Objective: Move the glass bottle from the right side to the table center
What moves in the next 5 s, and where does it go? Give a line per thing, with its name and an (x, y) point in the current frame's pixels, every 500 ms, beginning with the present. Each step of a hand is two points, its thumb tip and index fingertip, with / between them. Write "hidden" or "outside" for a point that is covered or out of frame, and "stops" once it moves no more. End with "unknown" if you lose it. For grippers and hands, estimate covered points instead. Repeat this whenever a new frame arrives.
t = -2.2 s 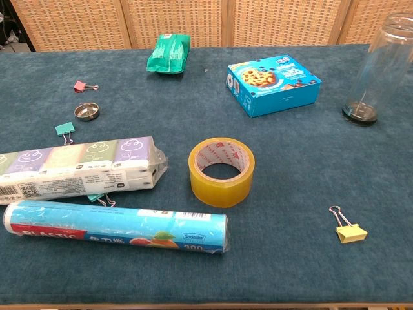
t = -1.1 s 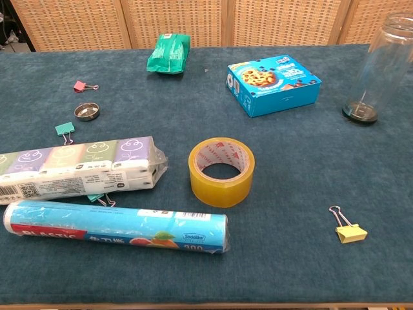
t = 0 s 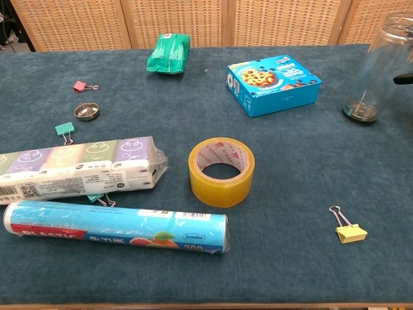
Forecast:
clear glass bottle: (380, 70) (380, 70) (380, 70) (377, 69) (352, 57) (265, 45) (189, 70) (184, 86) stops
right robot hand: (394, 80)/(412, 52) (381, 77)/(395, 53) (372, 78)/(378, 54) (368, 77)/(370, 60) (342, 67)/(342, 48) (256, 56)/(255, 30) (176, 86)/(178, 55) (174, 99)/(178, 56) (181, 88)/(181, 44) (200, 87)/(193, 46) (232, 96)/(220, 58)

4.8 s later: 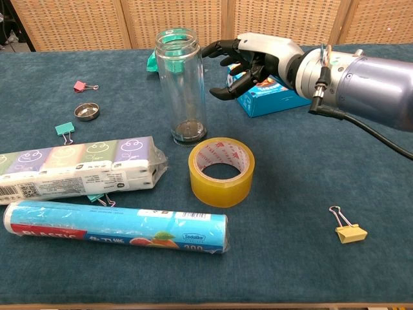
small round metal strainer: (86, 112) (86, 112) (86, 112) (86, 112) (86, 112) (86, 112) (86, 111) (85, 110) (86, 79) (97, 0) (146, 5)
right robot hand: (210, 91)/(201, 55) (265, 103)/(249, 63) outside outside outside outside outside outside outside outside outside
left robot hand: outside outside outside (1, 67)/(17, 32) (56, 86)/(66, 73) (80, 101)/(87, 96) (80, 108)/(87, 105) (82, 104)/(86, 103) (81, 72)/(86, 71) outside outside

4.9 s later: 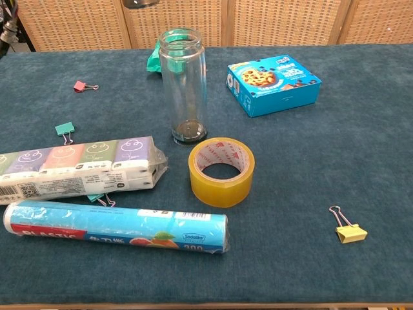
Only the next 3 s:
small round metal strainer: (140, 0) (170, 23) (177, 29) (179, 36) (180, 44) stops
left robot hand: outside (166, 8)/(172, 14) (173, 15)/(179, 19) (175, 22)/(181, 27) (177, 26)/(191, 21) (139, 0)/(155, 0) outside

